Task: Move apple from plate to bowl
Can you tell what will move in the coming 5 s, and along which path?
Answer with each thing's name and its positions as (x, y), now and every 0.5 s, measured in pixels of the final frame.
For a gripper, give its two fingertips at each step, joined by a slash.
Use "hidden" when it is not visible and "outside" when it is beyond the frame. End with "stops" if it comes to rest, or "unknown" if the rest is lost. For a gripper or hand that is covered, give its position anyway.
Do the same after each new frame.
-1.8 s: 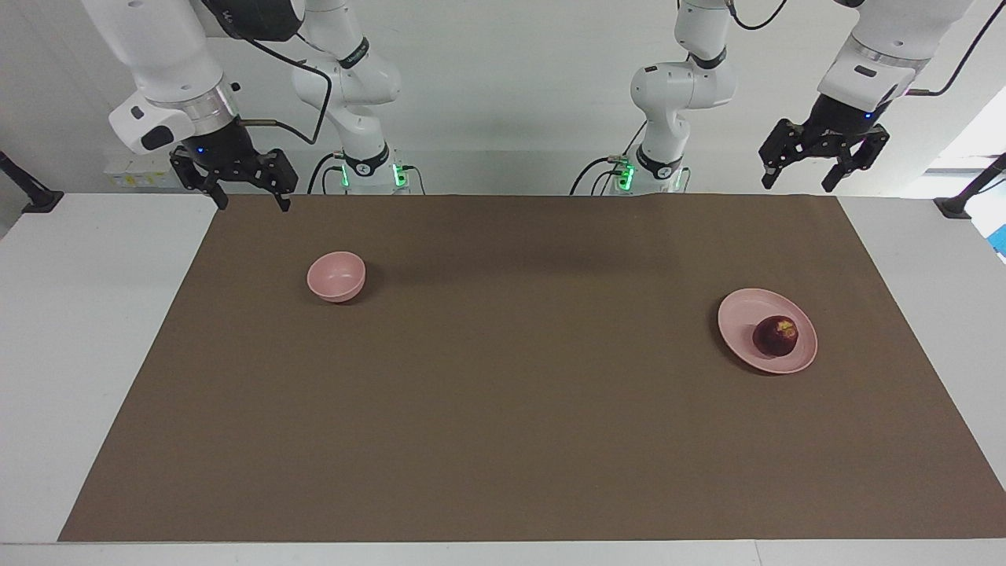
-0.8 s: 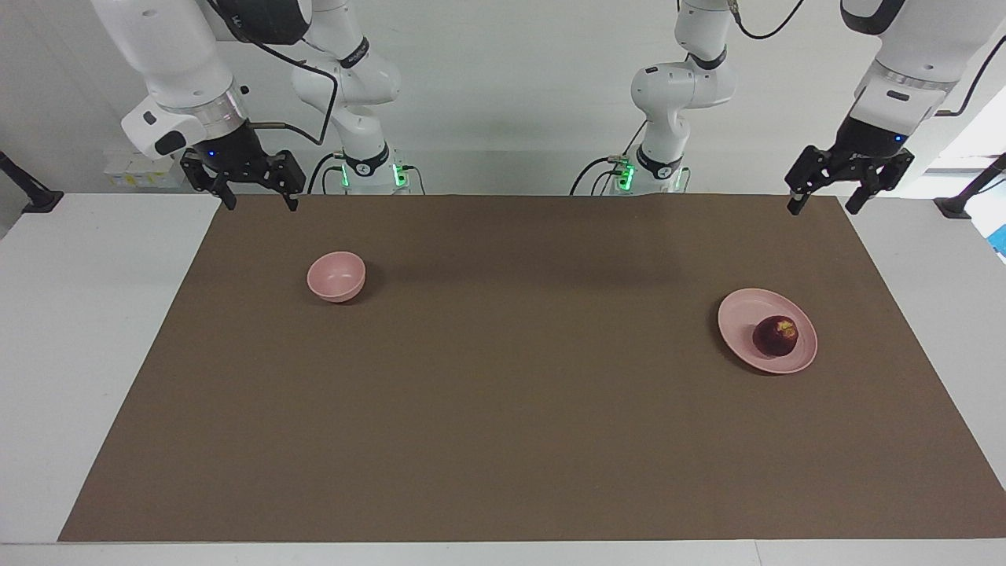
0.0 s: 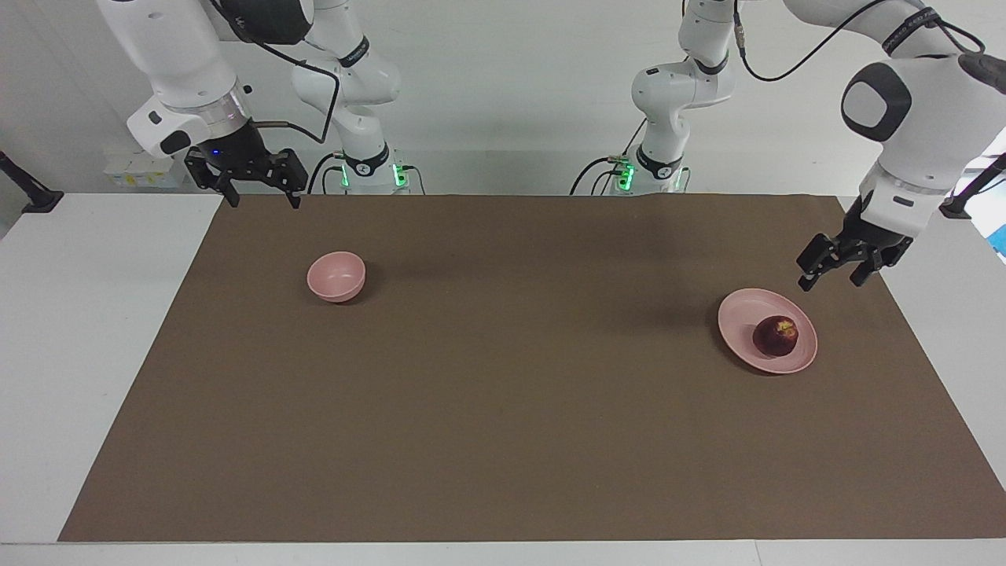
dark red apple: (775, 335) (774, 335) (773, 335) (771, 337) (770, 338) (768, 332) (711, 309) (676, 284) (633, 263) (582, 255) (566, 253)
robot's left gripper: (797, 307)/(842, 302) (759, 333)/(799, 327) (751, 335)/(789, 329) (753, 336)/(784, 331) (757, 336)/(784, 331) (757, 330)/(777, 326) (701, 302)/(714, 303) (666, 264)/(671, 270) (593, 248)/(601, 254) (555, 242)/(566, 247) (552, 239)/(563, 243)
robot's right gripper: (238, 202)/(294, 203) (239, 202)/(295, 203) (255, 209)/(310, 207) (302, 219)/(354, 211) (349, 224)/(398, 215) (380, 223)/(423, 218) (432, 227)/(464, 237) (479, 238)/(497, 264) (532, 238)/(544, 272) (540, 242)/(550, 277) (546, 241)/(552, 277)

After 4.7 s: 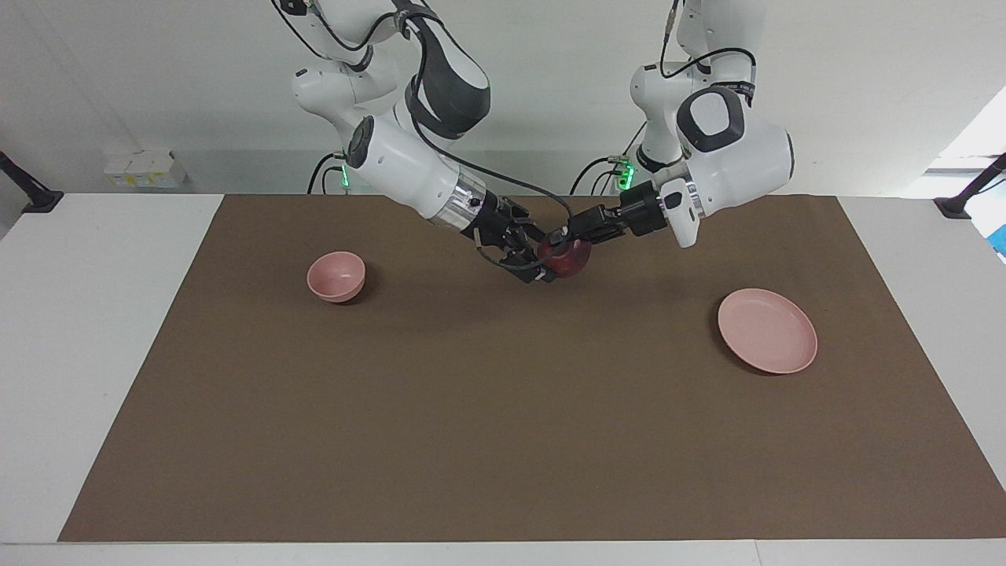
dark red apple: (564, 253) (567, 253) (567, 252) (569, 252) (552, 249) (492, 234) (433, 238) (359, 258) (328, 270) stops
robot's left gripper: (553, 241)/(563, 246) (556, 239)/(566, 244) (555, 240)/(566, 245) (551, 238)/(562, 242) (559, 222)/(577, 227) (613, 218)/(647, 216) (703, 217)/(749, 215) (774, 209)/(831, 207) (779, 209)/(836, 207) (778, 207)/(835, 204) (786, 200)/(840, 199)
robot's right gripper: (544, 240)/(552, 276) (555, 241)/(559, 277) (562, 241)/(567, 271) (558, 240)/(564, 269) (540, 240)/(546, 269) (486, 230)/(499, 254) (416, 232)/(438, 250) (340, 258)/(367, 272) (312, 275)/(339, 287) (323, 272)/(350, 283) (322, 269)/(349, 279)

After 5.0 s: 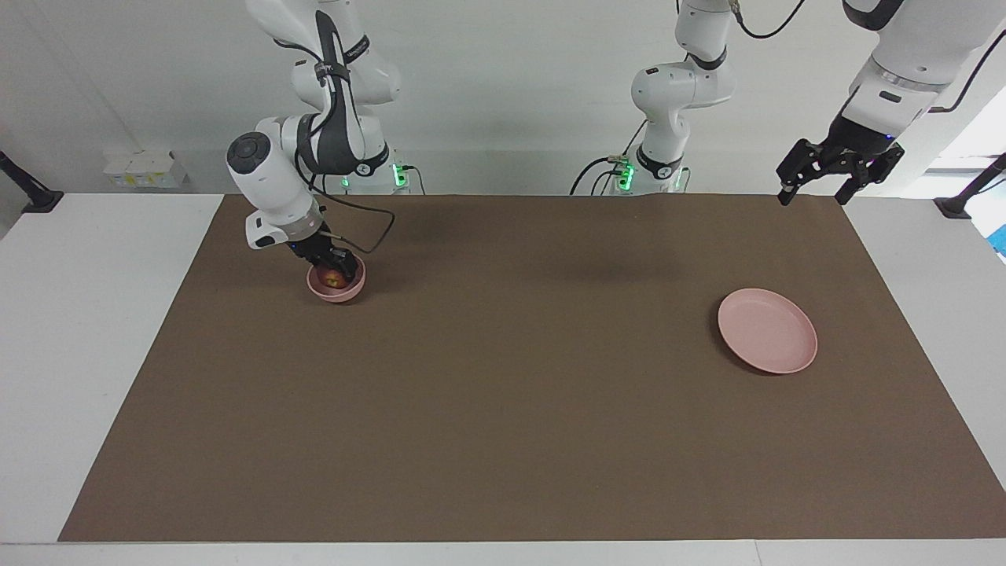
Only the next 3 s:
robot's right gripper: (323, 269)/(349, 279) (291, 263)/(331, 273) (250, 243)/(299, 251) (228, 213)/(282, 221) stops

